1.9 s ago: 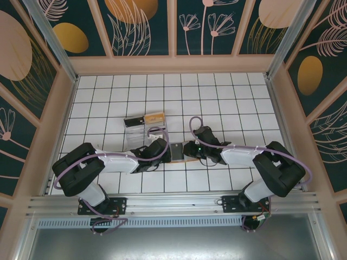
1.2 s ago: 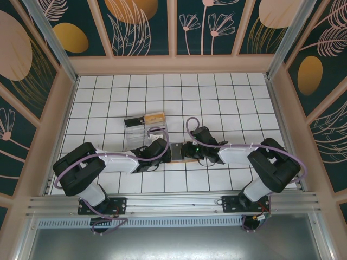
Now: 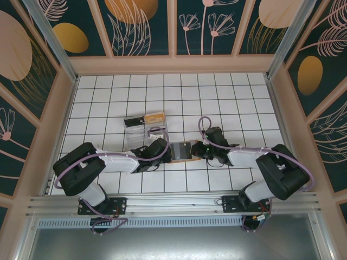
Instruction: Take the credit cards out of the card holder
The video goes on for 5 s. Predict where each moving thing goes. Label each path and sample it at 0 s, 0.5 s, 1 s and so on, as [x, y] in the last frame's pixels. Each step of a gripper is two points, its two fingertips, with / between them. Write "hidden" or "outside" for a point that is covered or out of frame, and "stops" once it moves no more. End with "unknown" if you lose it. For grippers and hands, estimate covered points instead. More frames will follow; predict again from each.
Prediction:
black credit card: [185, 151] [183, 151] [187, 150] [190, 149] [191, 146] [180, 132] [170, 120] hidden hidden hidden hidden
robot's left gripper: [169, 153]/[169, 153] [169, 153]/[170, 153] [169, 153]/[170, 153] [169, 153]/[170, 153] [170, 153]/[170, 153] [158, 138]/[170, 136] [125, 141]/[141, 135] [109, 146]/[126, 139] [100, 148]/[117, 139] [93, 150]/[108, 139] [93, 150]/[108, 139]
robot's right gripper: [191, 151]/[192, 151] [187, 150]/[190, 151] [186, 151]/[187, 151] [193, 149]/[193, 149] [198, 147]/[199, 147] [197, 135]/[197, 135] [170, 118]/[170, 117] [147, 113]/[147, 113] [142, 122]/[142, 121] [138, 121]/[138, 120] [138, 122]/[137, 122]

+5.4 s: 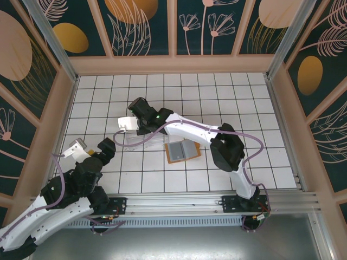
robot's left gripper: [93, 150]/[108, 139] [93, 150]/[108, 139] [93, 150]/[108, 139] [94, 150]/[109, 139] [97, 149]/[113, 139] [115, 145]/[133, 138] [144, 148]/[158, 144] [152, 152]/[166, 149] [158, 152]/[170, 150] [163, 153]/[170, 151] [166, 154]/[172, 153]
robot's right gripper: [136, 123]/[136, 123] [136, 124]/[136, 122] [137, 124]/[136, 119] [138, 120]/[138, 115] [146, 112]/[148, 107] [181, 105]/[186, 103] [192, 137]/[197, 137] [193, 149]/[197, 149] [192, 158]/[196, 157] [195, 153]/[199, 153] [195, 155]/[199, 155]

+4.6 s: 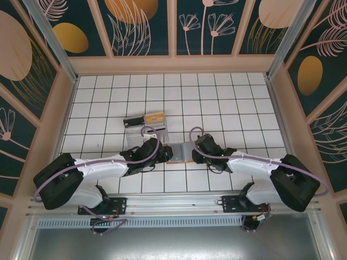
robot's left gripper: [163, 153]/[171, 151] [167, 155]/[173, 154] [168, 155]/[173, 154] [170, 155]/[175, 154] [171, 153]/[184, 151] [170, 153]/[185, 150] [168, 152]/[174, 151] [167, 153]/[167, 153] stops
robot's right gripper: [195, 153]/[200, 153] [195, 155]/[198, 155] [194, 155]/[198, 155] [194, 155]/[198, 155] [194, 155]/[198, 155] [194, 155]/[198, 155] [194, 147]/[198, 147] [183, 147]/[185, 147] [180, 148]/[182, 149] stops

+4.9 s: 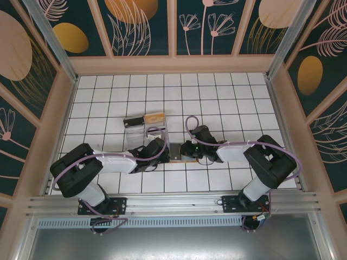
black credit card: [175, 152] [175, 152] [175, 152] [175, 152] [177, 151] [179, 151] [181, 150] stops
robot's left gripper: [167, 154]/[168, 154] [167, 154]/[168, 154] [167, 153]/[167, 153] [167, 155]/[168, 155] [168, 155]/[168, 155] [168, 155]/[168, 155] [168, 155]/[168, 155] [167, 155]/[168, 155] [168, 155]/[168, 155] [176, 151]/[176, 151] [175, 152]/[176, 152]
robot's right gripper: [180, 151]/[182, 151] [182, 150]/[182, 151] [185, 150]/[186, 150] [181, 151]/[183, 152] [180, 152]/[183, 152] [181, 152]/[181, 152] [187, 150]/[187, 150] [188, 150]/[189, 150] stops

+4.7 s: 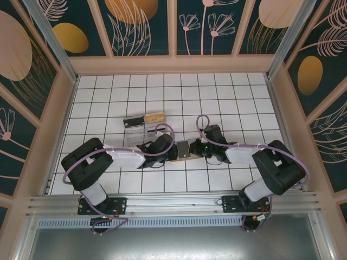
black credit card: [183, 149] [183, 149] [184, 149] [184, 149] [184, 149] [183, 149] [184, 149] [191, 147] [200, 141] [193, 128] [168, 116]
robot's left gripper: [176, 152]/[176, 152] [175, 152]/[176, 152] [175, 152]/[176, 152] [175, 152]/[176, 152] [175, 152]/[176, 152] [175, 152]/[176, 152] [175, 152]/[176, 152] [175, 152]/[176, 152] [173, 152]/[173, 152] [149, 135]/[164, 131] [118, 144]/[133, 136]
robot's right gripper: [189, 149]/[190, 149] [191, 149]/[192, 149] [191, 149]/[193, 150] [188, 149]/[191, 150] [189, 148]/[191, 149] [188, 148]/[189, 148] [189, 148]/[190, 148] [197, 146]/[197, 146] [206, 140]/[206, 140] [201, 130]/[201, 130] [172, 114]/[172, 113]

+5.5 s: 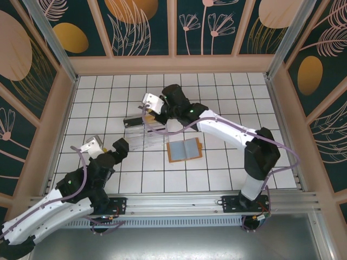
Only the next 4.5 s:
black credit card: [145, 108] hidden hidden hidden hidden hidden [134, 122] stops
robot's left gripper: [106, 149]/[122, 140] [101, 150]/[117, 141] [98, 151]/[113, 140] [97, 151]/[113, 140] [97, 151]/[113, 140] [97, 151]/[113, 140] [97, 151]/[113, 140] [97, 151]/[113, 140] [105, 146]/[122, 138] [130, 141]/[147, 136]
robot's right gripper: [150, 110]/[150, 110] [137, 123]/[137, 123] [135, 123]/[135, 122] [136, 123]/[136, 123] [134, 122]/[134, 122] [135, 124]/[135, 115] [135, 120]/[135, 111] [136, 119]/[137, 110] [155, 105]/[170, 89] [184, 99]/[201, 100]

